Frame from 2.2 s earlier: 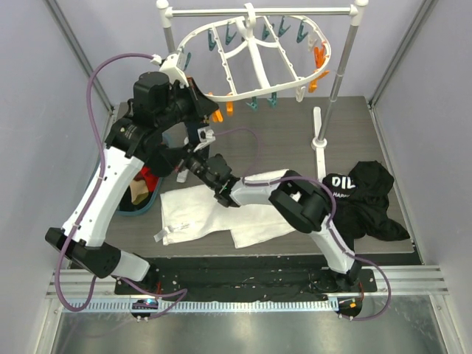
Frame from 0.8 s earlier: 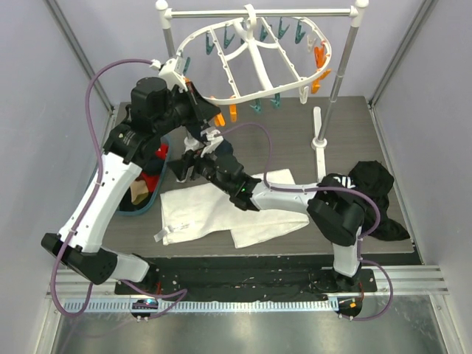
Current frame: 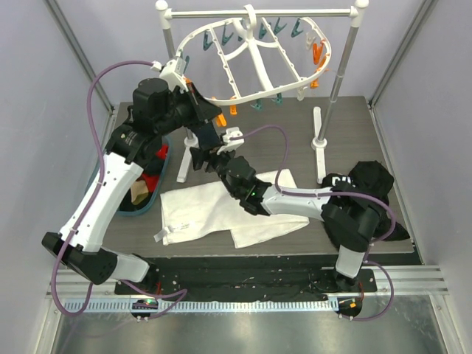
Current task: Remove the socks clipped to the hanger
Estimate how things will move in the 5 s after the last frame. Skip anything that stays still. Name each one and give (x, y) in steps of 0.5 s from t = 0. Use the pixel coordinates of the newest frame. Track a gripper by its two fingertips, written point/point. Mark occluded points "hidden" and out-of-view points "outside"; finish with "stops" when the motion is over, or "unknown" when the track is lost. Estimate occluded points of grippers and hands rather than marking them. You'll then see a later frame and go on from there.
navy sock with printed figure: (208, 137) (208, 140) (214, 140) (216, 145) (215, 146) (214, 146) (213, 146) (210, 155) (209, 164) (188, 165) (157, 164)
robot's left gripper: (219, 109)/(219, 109) (218, 108)/(219, 108) (202, 112)/(220, 108) (187, 114)/(206, 111) (197, 115)/(213, 112) (196, 108)/(210, 105) (200, 106)/(205, 105) (200, 105)/(205, 104) (200, 104)/(205, 103) (209, 107)/(213, 106) (215, 109)/(219, 108)
robot's right gripper: (191, 148)/(212, 143) (201, 136)/(201, 136) (208, 139)/(208, 139) (214, 150)/(214, 150) (212, 152)/(212, 152) (211, 153)/(211, 153) (211, 153)/(211, 153) (209, 155)/(209, 155) (208, 158)/(208, 158) (184, 157)/(184, 157) (146, 145)/(146, 145)

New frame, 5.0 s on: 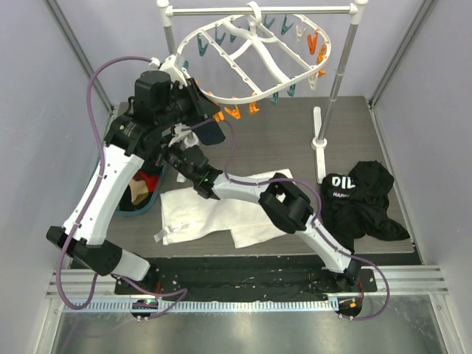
navy sock with printed figure: (156, 164) (146, 173) (148, 177) (150, 176) stops
navy blue sock: (209, 129) (206, 125) (209, 126) (211, 126) (209, 126) (201, 127) (201, 126) (201, 132) (202, 138) (204, 144) (206, 146)
robot's left gripper: (215, 109)/(219, 108) (215, 107)/(219, 105) (214, 106)/(218, 105) (210, 104)/(214, 103) (209, 104)/(213, 103) (210, 104)/(214, 103) (210, 105)/(214, 103) (187, 99)/(209, 94) (165, 140)/(189, 138) (166, 142)/(190, 141) (182, 107)/(200, 104)
robot's right gripper: (144, 144)/(144, 144) (126, 166)/(128, 165) (126, 171)/(139, 167) (133, 171)/(144, 165) (167, 159)/(183, 149) (185, 140)/(209, 131) (195, 126)/(195, 126) (199, 134)/(199, 134) (202, 147)/(202, 147) (204, 152)/(204, 152) (207, 153)/(207, 153)

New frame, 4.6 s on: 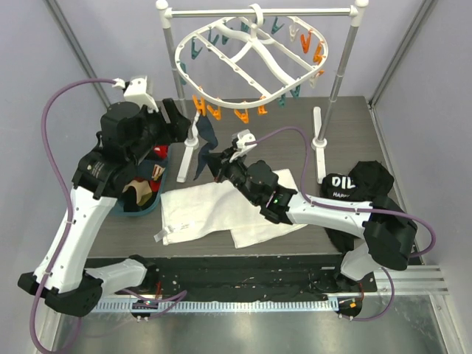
navy blue sock: (205, 145) (206, 146) (206, 146) (206, 150) (206, 162) (197, 168) (139, 164) (127, 171) (127, 171) (131, 165) (134, 159)
robot's left gripper: (167, 122)/(189, 120) (188, 105)/(205, 103) (190, 102)/(207, 100) (196, 98)/(203, 97) (200, 96)/(201, 96) (170, 103)/(200, 97) (119, 123)/(150, 115) (112, 136)/(144, 129) (107, 137)/(140, 130) (117, 143)/(149, 139) (143, 160)/(169, 162)
robot's right gripper: (205, 155)/(205, 155) (206, 154)/(206, 154) (206, 155)/(206, 155) (206, 155)/(206, 155) (207, 159)/(207, 159) (199, 164)/(199, 164) (144, 151)/(144, 151) (120, 174)/(131, 170) (119, 173)/(136, 168) (119, 172)/(140, 165) (186, 184)/(211, 173)

